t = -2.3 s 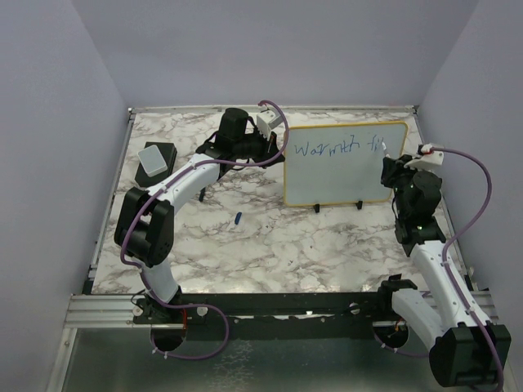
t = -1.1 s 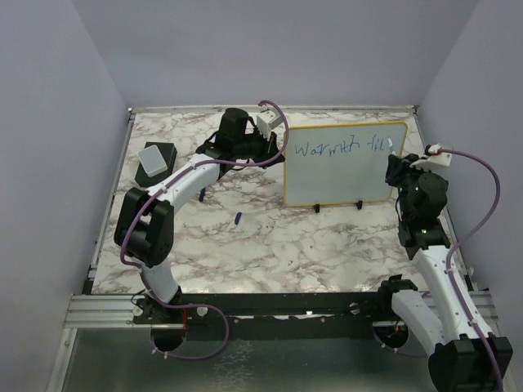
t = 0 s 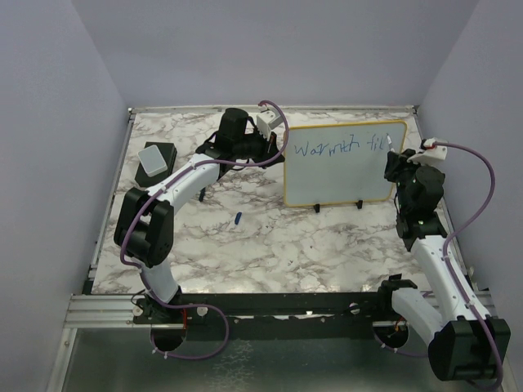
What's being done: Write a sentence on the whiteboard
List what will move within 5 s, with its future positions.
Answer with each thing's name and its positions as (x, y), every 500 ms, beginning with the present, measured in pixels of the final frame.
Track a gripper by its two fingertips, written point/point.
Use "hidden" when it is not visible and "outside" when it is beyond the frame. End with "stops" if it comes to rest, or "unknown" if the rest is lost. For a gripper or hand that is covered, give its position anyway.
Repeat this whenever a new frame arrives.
white marker pen: (391, 151) (390, 156) (389, 162) (393, 163) (400, 160) (400, 157) (397, 156) stops
robot's right gripper: (393, 152)/(393, 153) (390, 161)/(391, 161) (391, 162)/(392, 163) (396, 163)/(396, 163) (401, 161)/(402, 161) (401, 158)/(402, 158) (398, 157)/(399, 158) stops

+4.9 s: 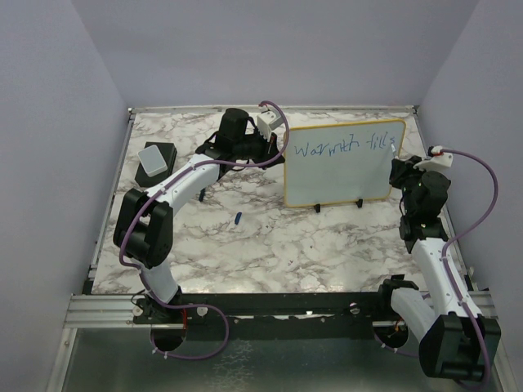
white marker pen: (396, 159) (396, 163) (361, 178) (321, 190) (317, 183) (316, 182) (319, 186) (322, 182) (320, 183) (317, 190) (321, 188)
robot's right gripper: (396, 160)/(397, 160) (400, 162)/(401, 163) (364, 177)/(364, 177) (321, 192)/(321, 191) (318, 183)/(318, 183) (318, 183)/(319, 182) (321, 186)/(322, 186) (324, 181)/(324, 181) (322, 183)/(322, 183) (318, 192)/(319, 191) (320, 194)/(321, 193)

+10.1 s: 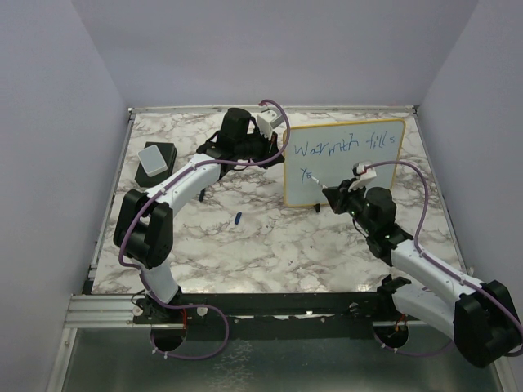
robot's right gripper: (326, 188)/(327, 188) (327, 186)/(328, 186) (327, 187)/(328, 187) (328, 185)/(329, 185) (328, 185)/(328, 184) (329, 188)/(329, 188) (330, 189)/(331, 189) (332, 181)/(332, 181) (332, 184)/(332, 184) (333, 189)/(334, 189) (337, 186)/(338, 186)

